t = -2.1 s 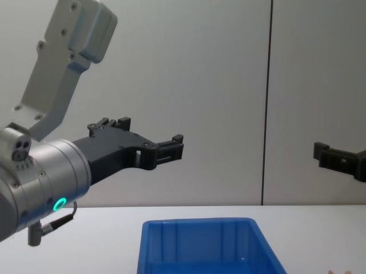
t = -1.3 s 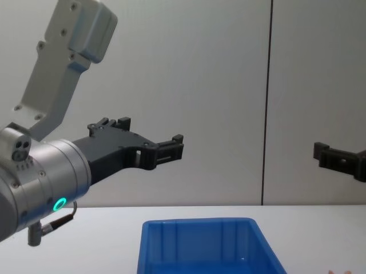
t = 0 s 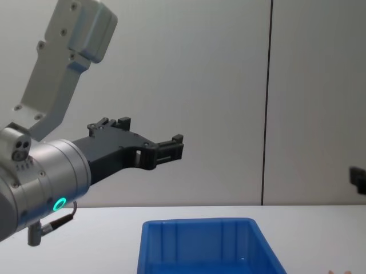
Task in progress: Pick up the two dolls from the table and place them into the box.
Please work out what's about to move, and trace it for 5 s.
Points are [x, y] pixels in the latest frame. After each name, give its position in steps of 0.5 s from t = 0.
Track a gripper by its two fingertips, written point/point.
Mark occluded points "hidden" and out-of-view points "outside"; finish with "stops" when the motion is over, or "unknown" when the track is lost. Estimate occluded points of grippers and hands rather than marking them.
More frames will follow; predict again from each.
brown toy lion: hidden hidden hidden hidden hidden hidden [362, 273] [363, 272] [359, 272] [360, 271] [356, 268]

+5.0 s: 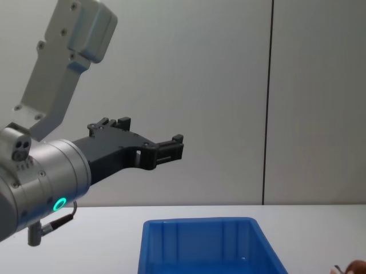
brown toy lion: [356, 268] [356, 226] [346, 176] [307, 160] [253, 171] [220, 267] [223, 271] stops
right gripper: outside [361, 237]/[365, 220] [344, 185]/[364, 168] [299, 169]/[326, 151] [240, 176]/[265, 159] [178, 205]/[213, 185] [177, 201]/[216, 179] [258, 175]/[297, 156] [331, 202]/[354, 184] outside outside

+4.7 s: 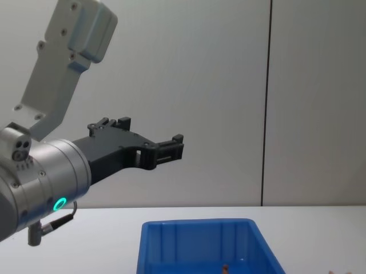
pink toy pig: [340, 273] [340, 273] [340, 273] [340, 273] [340, 273] [340, 273] [332, 272] [344, 260] [322, 210] [279, 186] [233, 234]
right gripper: outside outside outside outside outside outside outside [333, 273]/[356, 268] [309, 220]/[332, 215] [267, 195]/[289, 190] [212, 201]/[240, 194]

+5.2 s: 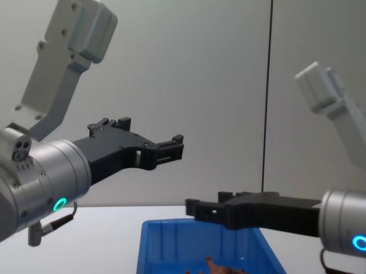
left gripper: [126, 123]/[179, 140] [126, 123]/[179, 140] [126, 123]/[179, 140] [126, 123]/[179, 140] [103, 144]/[156, 161] [60, 194]/[115, 208] [34, 252]/[89, 262] [38, 271]/[93, 273] outside outside outside
right gripper: [189, 207]/[222, 198] [186, 197]/[228, 187] [241, 164]/[283, 156] [313, 153]/[360, 146] outside outside outside outside outside outside outside

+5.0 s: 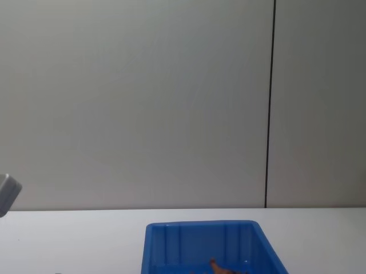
blue rubber duck: [58, 273] [59, 272] [62, 239] [86, 184] [124, 158] [165, 182] [194, 235] [191, 247] [188, 258] [186, 263] [185, 263]
left gripper: outside outside [58, 240]/[81, 243] [82, 186]/[105, 188] [117, 159]/[140, 162] [161, 184]/[178, 187] [183, 212]/[214, 216] [172, 191]/[205, 196] [160, 169]/[195, 175] [134, 144]/[173, 152] [101, 123]/[146, 130]

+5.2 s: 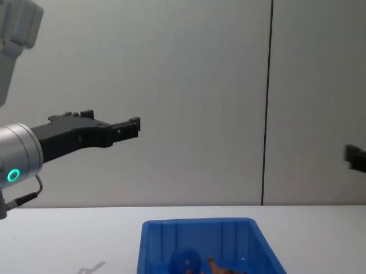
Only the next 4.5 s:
left gripper: [90, 115]/[136, 123] [106, 119]/[156, 131] [123, 122]/[175, 139] [126, 123]/[179, 140] stops
right gripper: [349, 153]/[365, 146] [335, 152]/[365, 144] [321, 150]/[365, 143] stops

